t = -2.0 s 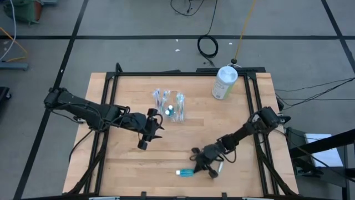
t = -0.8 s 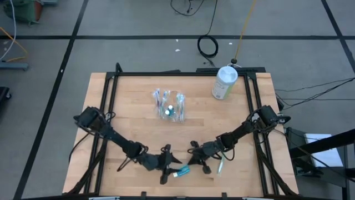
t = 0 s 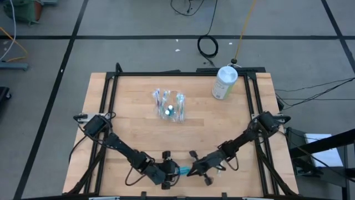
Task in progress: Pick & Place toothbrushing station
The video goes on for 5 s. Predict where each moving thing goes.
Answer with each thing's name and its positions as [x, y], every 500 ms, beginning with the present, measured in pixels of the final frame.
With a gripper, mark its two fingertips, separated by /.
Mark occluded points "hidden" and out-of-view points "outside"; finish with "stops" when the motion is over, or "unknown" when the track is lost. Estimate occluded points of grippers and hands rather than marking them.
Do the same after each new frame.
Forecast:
small blue mouthwash bottle: [182, 171] [177, 168] [176, 166] [170, 148] [165, 130] [159, 112] [164, 113] [168, 113] [170, 114] stops
robot's left gripper: [179, 167]/[179, 174] [177, 165]/[177, 172] [176, 164]/[176, 169] [166, 150]/[166, 154] [163, 125]/[161, 127] [163, 107]/[160, 106] [170, 109]/[166, 108] [172, 108]/[169, 106] [174, 109]/[169, 107] [178, 109]/[171, 108] [176, 107]/[172, 109]
robot's right gripper: [187, 176]/[187, 176] [181, 173]/[181, 173] [181, 173]/[181, 173] [181, 172]/[181, 172] [179, 164]/[179, 164] [178, 162]/[178, 162] [179, 165]/[179, 165] stops

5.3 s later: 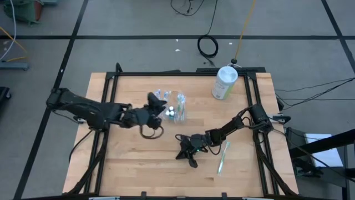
wrapped green toothbrush: [223, 158] [223, 158] [223, 158] [223, 158] [225, 157] [225, 155] [214, 149] [202, 135] [191, 119] [182, 107] [183, 108]
robot's left gripper: [168, 102]/[166, 106] [156, 101]/[157, 108] [152, 104]/[153, 111] stops
robot's right gripper: [176, 159]/[176, 159] [183, 157]/[183, 156] [213, 153]/[215, 150] [222, 153]/[225, 152] [225, 153]/[228, 152] [223, 149]/[226, 147] [211, 145]/[211, 145] [189, 134]/[189, 134] [180, 111]/[180, 111] [178, 105]/[178, 105] [180, 111]/[180, 111]

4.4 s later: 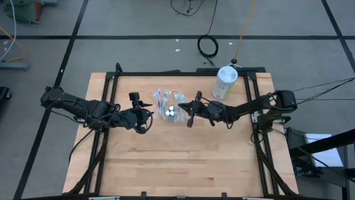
robot's left gripper: [153, 104]/[154, 111] [153, 105]/[154, 112] [153, 106]/[154, 113] [153, 106]/[154, 113] [150, 104]/[152, 112] [134, 100]/[135, 108] [127, 99]/[128, 107] [128, 105]/[128, 112] [129, 111]/[129, 118] [134, 118]/[134, 125] [138, 113]/[138, 120]
robot's right gripper: [178, 104]/[178, 104] [180, 108]/[180, 108] [181, 114]/[181, 114] [183, 114]/[183, 114] [183, 116]/[185, 112] [193, 115]/[194, 110] [205, 121]/[205, 116] [218, 120]/[218, 115] [221, 122]/[221, 118] stops

